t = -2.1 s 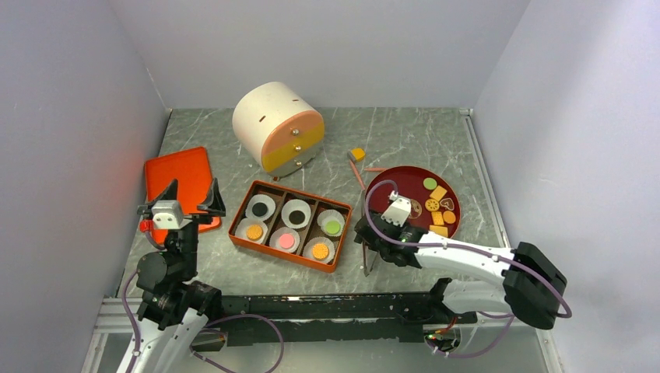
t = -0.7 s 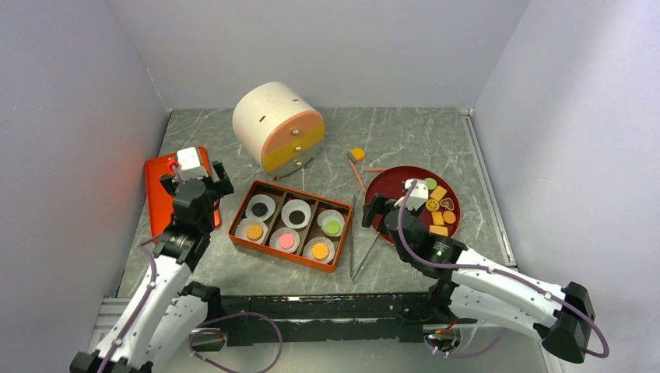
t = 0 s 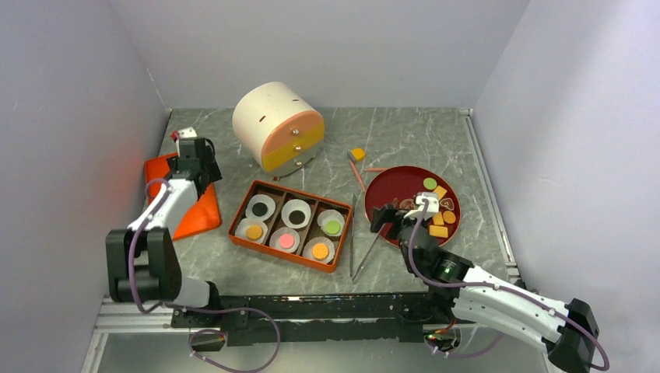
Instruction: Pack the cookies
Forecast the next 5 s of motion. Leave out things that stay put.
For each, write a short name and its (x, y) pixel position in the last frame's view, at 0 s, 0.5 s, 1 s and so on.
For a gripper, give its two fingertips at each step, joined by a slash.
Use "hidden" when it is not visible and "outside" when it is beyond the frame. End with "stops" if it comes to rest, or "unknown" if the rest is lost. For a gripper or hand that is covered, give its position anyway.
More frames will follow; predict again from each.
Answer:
orange box lid: (183, 193) (183, 193) (182, 192) (180, 187) (182, 174) (188, 166) (196, 156) (208, 153) (216, 156) (233, 167) (260, 200)
robot's left gripper: (188, 181)/(210, 174) (202, 186)/(216, 183) (213, 185)/(214, 185) (206, 171)/(206, 171) (195, 150)/(195, 150) (198, 147)/(198, 147) (201, 132)/(202, 132) (208, 130)/(208, 129) (215, 137)/(215, 137) (215, 152)/(220, 144) (206, 166)/(222, 152)
robot's right gripper: (375, 207)/(403, 209) (379, 207)/(407, 210) (378, 205)/(407, 208) (372, 203)/(401, 203) (349, 206)/(377, 195) (308, 207)/(332, 189) (255, 214)/(278, 187) (231, 210)/(256, 186) (232, 200)/(252, 185) (257, 197)/(260, 194) (261, 220)/(263, 217)

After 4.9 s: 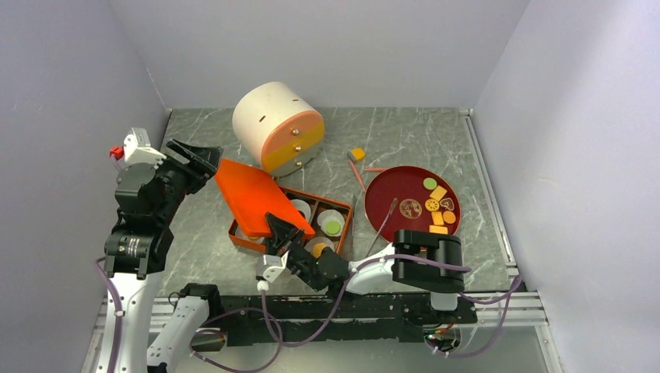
orange box lid: (261, 199) (253, 204) (250, 204) (249, 203) (241, 200) (229, 199) (232, 199) (240, 199) (248, 198) (257, 201) (266, 205)
robot's left gripper: (205, 161)/(220, 148) (213, 193)/(231, 178) (200, 211)/(219, 192) (222, 211)/(230, 201) (222, 202)/(224, 198) (206, 199)/(207, 195) (211, 202)/(211, 199) (218, 200)/(218, 197) (225, 201)/(224, 198) (229, 203)/(229, 200) (223, 225)/(227, 205)
robot's right gripper: (262, 217)/(264, 214) (257, 228)/(258, 225) (256, 230)/(257, 228) (254, 235)/(255, 233) (254, 234)/(257, 228) (270, 247)/(282, 228) (295, 240)/(324, 211) (306, 224)/(326, 216) (297, 219)/(308, 222) (297, 211)/(298, 212) (309, 206)/(309, 207)

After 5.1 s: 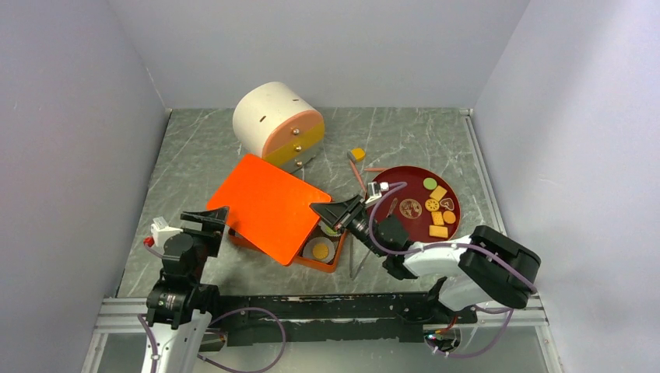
orange box lid: (268, 206) (276, 210) (280, 212) (285, 214) (287, 217) (290, 217) stops
robot's left gripper: (220, 229)/(225, 207) (209, 224)/(228, 204) (216, 204)/(242, 193) (220, 201)/(246, 194) (232, 211)/(254, 205) (234, 215)/(253, 210) (231, 222)/(250, 212) (218, 228)/(239, 212) (230, 242)/(248, 225) (243, 243)/(254, 229) (225, 240)/(243, 221)
robot's right gripper: (311, 204)/(311, 205) (314, 196)/(315, 197) (326, 196)/(326, 198) (329, 201)/(330, 203) (332, 205)/(338, 211) (338, 205)/(350, 211) (343, 207)/(358, 211) (335, 188)/(354, 184) (313, 195)/(328, 187) (313, 204)/(325, 195) (321, 186)/(340, 177)

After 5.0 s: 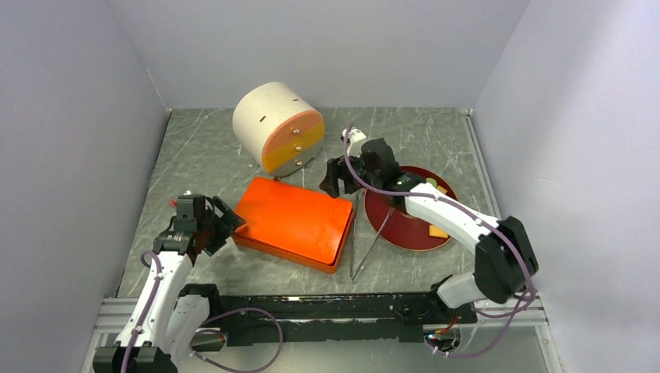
orange box lid: (292, 221) (290, 221) (289, 221) (288, 221) (288, 222) (287, 222) (285, 220) (280, 216) (279, 216) (285, 220) (292, 224)
robot's left gripper: (225, 241)/(243, 221) (209, 227)/(232, 211) (222, 218)/(245, 206) (228, 220)/(248, 211) (228, 221)/(248, 212) (229, 217)/(245, 210) (228, 213)/(243, 206) (225, 212)/(241, 205) (225, 211)/(238, 205) (231, 210)/(244, 206) (239, 213)/(253, 210)
robot's right gripper: (321, 186)/(340, 177) (338, 200)/(359, 196) (333, 207)/(352, 205) (332, 208)/(350, 206) (333, 207)/(351, 205) (337, 214)/(355, 216) (330, 219)/(346, 224) (324, 210)/(340, 215) (318, 214)/(332, 216) (321, 228)/(336, 228) (330, 229)/(346, 230)

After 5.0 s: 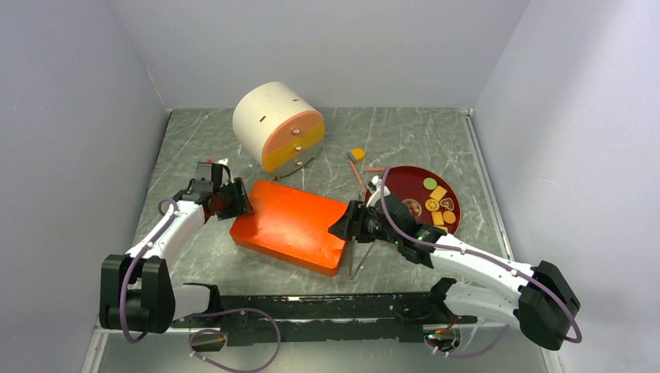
orange box lid: (292, 224) (293, 224) (294, 224) (291, 222) (284, 217) stops
orange cookie box with paper cups: (292, 229) (293, 229) (294, 229) (291, 227) (284, 222) stops
robot's left gripper: (239, 213)/(253, 210) (238, 216)/(256, 211) (235, 216)/(256, 211) (235, 217)/(256, 212) (228, 216)/(249, 210) (223, 213)/(246, 207) (220, 192)/(240, 184) (229, 187)/(241, 181) (238, 188)/(252, 182) (236, 193)/(254, 187) (210, 177)/(237, 170)
robot's right gripper: (330, 229)/(345, 230) (340, 232)/(358, 234) (343, 235)/(357, 236) (343, 234)/(350, 235) (332, 224)/(338, 224) (340, 205)/(352, 205) (337, 189)/(347, 190) (334, 190)/(339, 191) (340, 198)/(343, 198) (354, 189)/(371, 190) (399, 171)/(430, 176)

